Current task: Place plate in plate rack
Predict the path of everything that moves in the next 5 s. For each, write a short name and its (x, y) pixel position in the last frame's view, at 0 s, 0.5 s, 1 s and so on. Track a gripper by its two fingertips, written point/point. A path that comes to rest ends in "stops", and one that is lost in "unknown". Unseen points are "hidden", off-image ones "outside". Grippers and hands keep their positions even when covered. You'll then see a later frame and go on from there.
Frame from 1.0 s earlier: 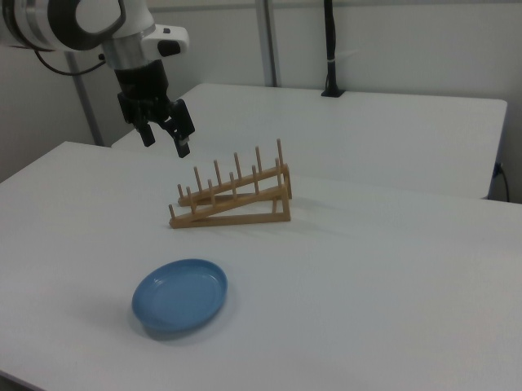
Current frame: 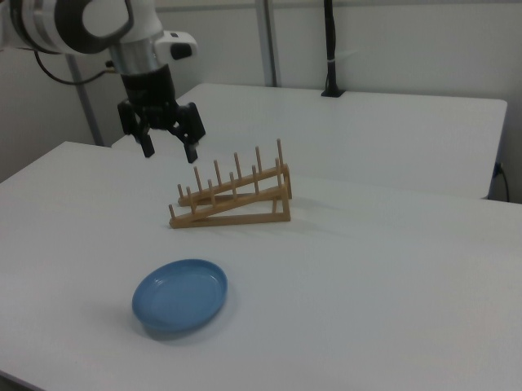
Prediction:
blue plate: (179, 296) (179, 296) (179, 296) (179, 296) (177, 295) (171, 292) (175, 280) (180, 268) (193, 229) (210, 183) (244, 132)
gripper: (193, 161)/(154, 156) (235, 216)/(192, 212) (248, 276)/(207, 270) (245, 303)/(207, 294) (228, 307)/(208, 298) (218, 302)/(210, 298) (215, 297)/(212, 296) (218, 274)/(216, 273) (223, 257)/(221, 256) (247, 178)/(245, 177) (268, 127)/(266, 127)

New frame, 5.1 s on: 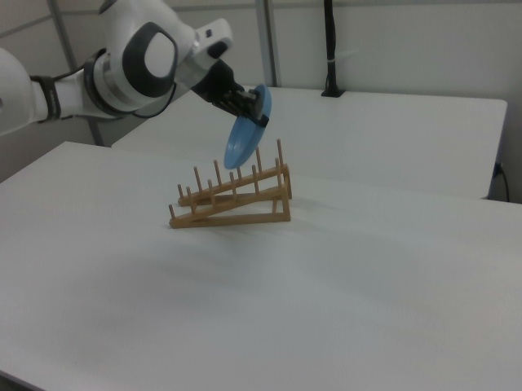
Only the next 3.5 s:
blue plate: (248, 127) (249, 128) (249, 134) (248, 149) (248, 158) stops
gripper: (267, 124)/(265, 124) (249, 114)/(248, 114) (253, 133)/(252, 133) (252, 141)/(249, 142) (252, 137)/(239, 133) (224, 138)/(214, 124) (152, 149)/(147, 131) (149, 154)/(130, 142)

